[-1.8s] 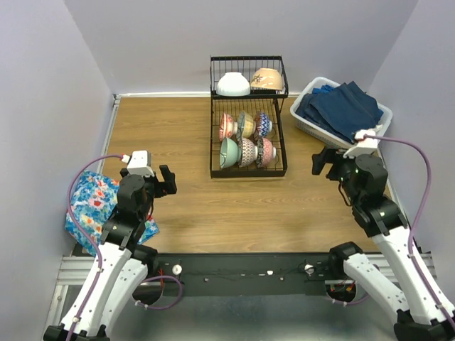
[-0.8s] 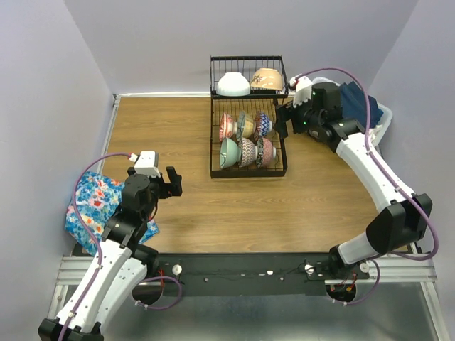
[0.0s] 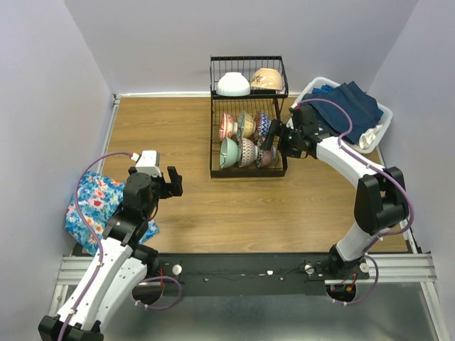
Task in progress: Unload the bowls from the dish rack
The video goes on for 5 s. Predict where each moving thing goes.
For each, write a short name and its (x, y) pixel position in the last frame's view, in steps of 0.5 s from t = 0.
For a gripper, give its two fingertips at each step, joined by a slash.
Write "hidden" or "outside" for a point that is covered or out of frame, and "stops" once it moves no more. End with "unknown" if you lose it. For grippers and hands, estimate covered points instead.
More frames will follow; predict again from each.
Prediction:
pink bowl with black floral interior: (266, 152) (266, 152) (266, 152) (266, 152) (268, 152) (270, 148) (265, 145) (254, 147) (242, 149) (237, 150) (228, 155)
robot's left gripper: (156, 176)/(180, 176) (156, 176)/(180, 176) (156, 175)/(180, 176) (156, 175)/(180, 176) (156, 175)/(180, 176) (158, 175)/(182, 175) (177, 170)/(199, 171) (207, 153)/(226, 153) (221, 146)/(236, 143) (230, 149)/(233, 148) (223, 153)/(223, 153)
robot's right gripper: (261, 148)/(280, 154) (259, 149)/(276, 155) (258, 150)/(273, 153) (258, 150)/(273, 153) (258, 149)/(274, 151) (261, 146)/(277, 148) (262, 142)/(279, 144) (252, 141)/(266, 142) (244, 148)/(253, 149) (243, 149)/(250, 149) (243, 152)/(252, 152)

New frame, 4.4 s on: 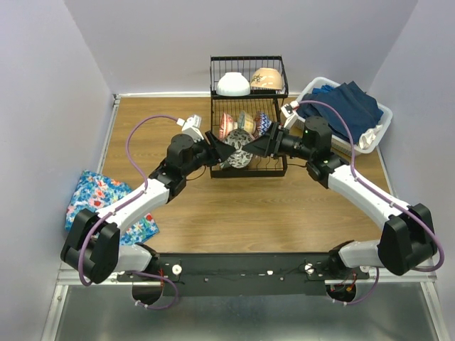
pink bowl with black floral interior: (239, 148) (230, 154) (198, 151) (174, 146) stops
robot's left gripper: (226, 149)/(234, 147) (229, 152)/(229, 152) (181, 154)/(181, 154) (158, 154)/(158, 154) (162, 155)/(162, 155) (153, 156)/(167, 146) (145, 153)/(164, 143) (156, 164)/(179, 161) (156, 167)/(180, 166) stops
robot's right gripper: (243, 148)/(250, 148) (243, 151)/(250, 152) (247, 152)/(261, 152) (254, 154)/(272, 152) (256, 158)/(274, 157) (257, 160)/(275, 160) (257, 158)/(276, 161) (249, 149)/(269, 153) (242, 150)/(262, 154) (238, 149)/(256, 152) (238, 149)/(257, 152)

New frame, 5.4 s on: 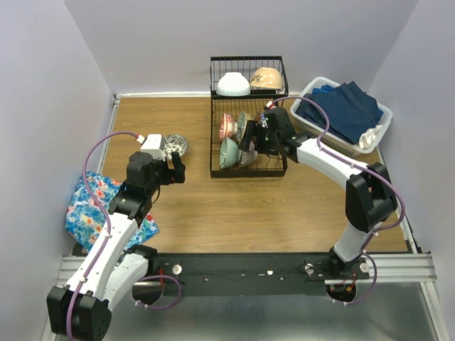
brown lattice-patterned bowl: (247, 152) (247, 152) (247, 152) (248, 152) (249, 150) (253, 143) (250, 143) (242, 146) (235, 149) (227, 153) (193, 144)
robot's left gripper: (160, 165)/(184, 165) (161, 165)/(184, 166) (162, 165)/(185, 166) (162, 165)/(185, 166) (163, 166)/(186, 167) (173, 166)/(194, 166) (195, 152)/(213, 150) (215, 152)/(230, 148) (226, 151)/(229, 151) (219, 153)/(219, 153) (177, 145)/(177, 145)
robot's right gripper: (239, 147)/(259, 150) (239, 149)/(258, 152) (239, 151)/(257, 153) (240, 150)/(256, 152) (240, 151)/(257, 151) (245, 140)/(263, 141) (245, 141)/(262, 142) (237, 148)/(250, 149) (235, 149)/(246, 150) (238, 150)/(251, 151) (246, 150)/(264, 148)

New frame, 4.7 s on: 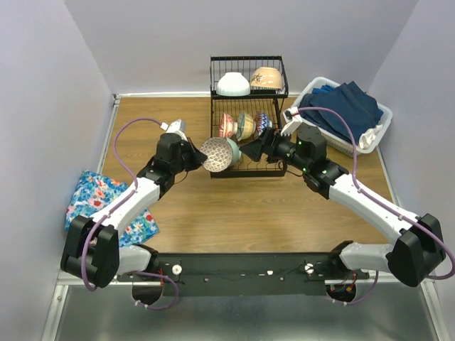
brown lattice-patterned bowl: (216, 155) (178, 136) (173, 141) (173, 144) stops
robot's left gripper: (205, 155)/(205, 155) (166, 141)/(166, 141) (162, 146)/(162, 146) (156, 151)/(165, 146) (150, 152)/(165, 143) (150, 167)/(166, 159) (159, 172)/(178, 168) (161, 169)/(180, 166) stops
robot's right gripper: (241, 147)/(256, 146) (248, 151)/(265, 148) (250, 152)/(268, 149) (250, 153)/(268, 150) (249, 154)/(268, 151) (245, 149)/(265, 149) (232, 146)/(252, 150) (223, 153)/(242, 157) (221, 153)/(238, 155) (220, 155)/(237, 155) (224, 154)/(242, 153)

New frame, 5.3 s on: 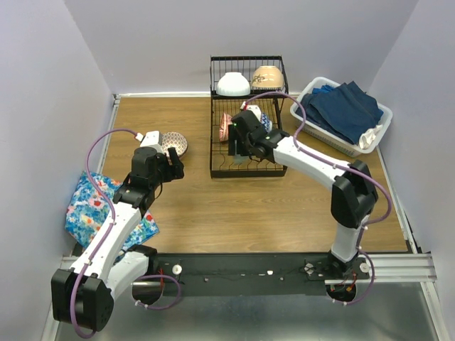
mint green bowl: (241, 148) (240, 148) (226, 151) (219, 154) (207, 152) (194, 148) (179, 142) (172, 140) stops
robot's left gripper: (163, 166)/(182, 164) (174, 167)/(191, 164) (192, 158)/(206, 153) (205, 160)/(213, 156) (211, 158)/(211, 158) (183, 155)/(183, 155) (162, 145)/(162, 145) (159, 143)/(159, 143) (154, 143)/(167, 136) (147, 148)/(165, 138) (154, 170)/(175, 163)
robot's right gripper: (231, 149)/(250, 148) (232, 149)/(251, 150) (223, 156)/(237, 157) (218, 155)/(229, 155) (223, 160)/(233, 161) (233, 152)/(249, 151) (246, 153)/(264, 150) (249, 157)/(268, 153) (249, 159)/(269, 154) (253, 153)/(276, 151) (269, 134)/(291, 136)

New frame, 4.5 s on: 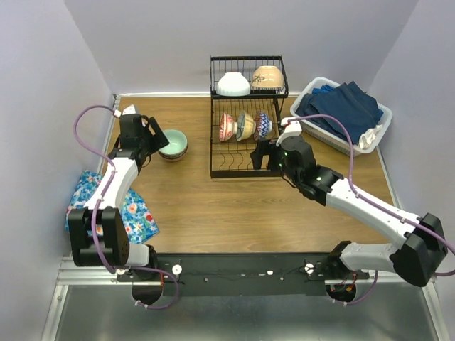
blue zigzag bowl with red patterned interior: (263, 125) (263, 125) (263, 125) (263, 125) (263, 125) (263, 125) (263, 125) (263, 125) (265, 126) (271, 129) (267, 138)
robot's left gripper: (147, 148)/(165, 138) (154, 170)/(175, 163) (157, 177)/(178, 172) (157, 176)/(178, 171) (156, 176)/(177, 171) (156, 176)/(178, 171) (157, 176)/(178, 171) (157, 175)/(179, 171) (157, 175)/(179, 171) (157, 175)/(179, 170) (166, 173)/(186, 168)
robot's right gripper: (253, 153)/(276, 150) (269, 133)/(291, 136) (261, 125)/(280, 127) (257, 122)/(275, 124) (256, 120)/(273, 122) (255, 123)/(271, 125) (256, 126)/(269, 127) (256, 126)/(269, 126) (257, 126)/(272, 126) (265, 130)/(280, 131) (263, 137)/(277, 139)

